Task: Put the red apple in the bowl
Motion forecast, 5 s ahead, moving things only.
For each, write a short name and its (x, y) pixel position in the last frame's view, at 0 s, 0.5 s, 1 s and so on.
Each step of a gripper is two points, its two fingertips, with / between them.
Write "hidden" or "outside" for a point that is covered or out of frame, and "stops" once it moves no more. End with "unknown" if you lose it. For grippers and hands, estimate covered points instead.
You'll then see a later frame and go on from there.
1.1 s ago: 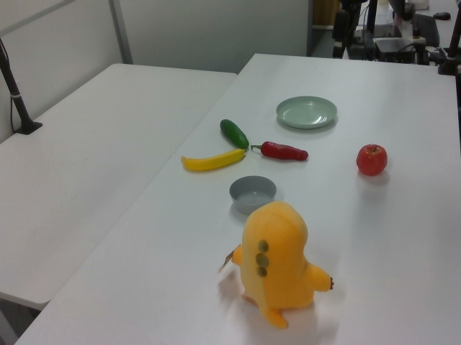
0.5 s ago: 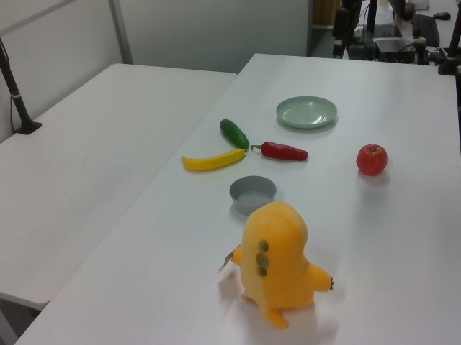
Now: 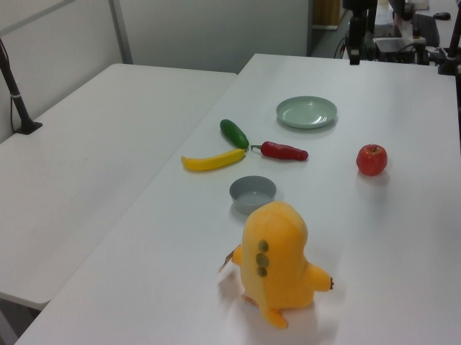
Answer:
red apple: (372, 160) (372, 160) (372, 160) (372, 160) (371, 161) (372, 161) (372, 160) (369, 155) (351, 110) (340, 68) (302, 81)
gripper: (359, 56)/(355, 66) (370, 75)/(379, 86) (380, 102)/(392, 115) (380, 131)/(392, 145) (373, 147)/(386, 164) (370, 154)/(384, 173) (371, 159)/(382, 175) (367, 154)/(377, 169) (351, 111)/(357, 126) (340, 72)/(345, 84) (304, 85)/(307, 97)

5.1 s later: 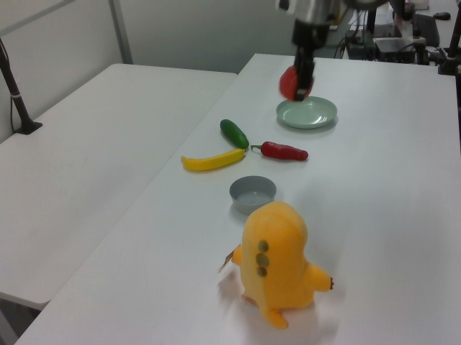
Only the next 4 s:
red apple: (296, 83) (265, 137) (257, 164) (254, 180) (253, 185) (248, 189) stops
gripper: (295, 93)/(297, 105) (265, 144)/(263, 159) (258, 169)/(256, 186) (256, 183)/(255, 201) (256, 184)/(254, 202) (253, 176)/(251, 198) (254, 132)/(252, 154) (310, 59)/(304, 74) (357, 43)/(349, 57)

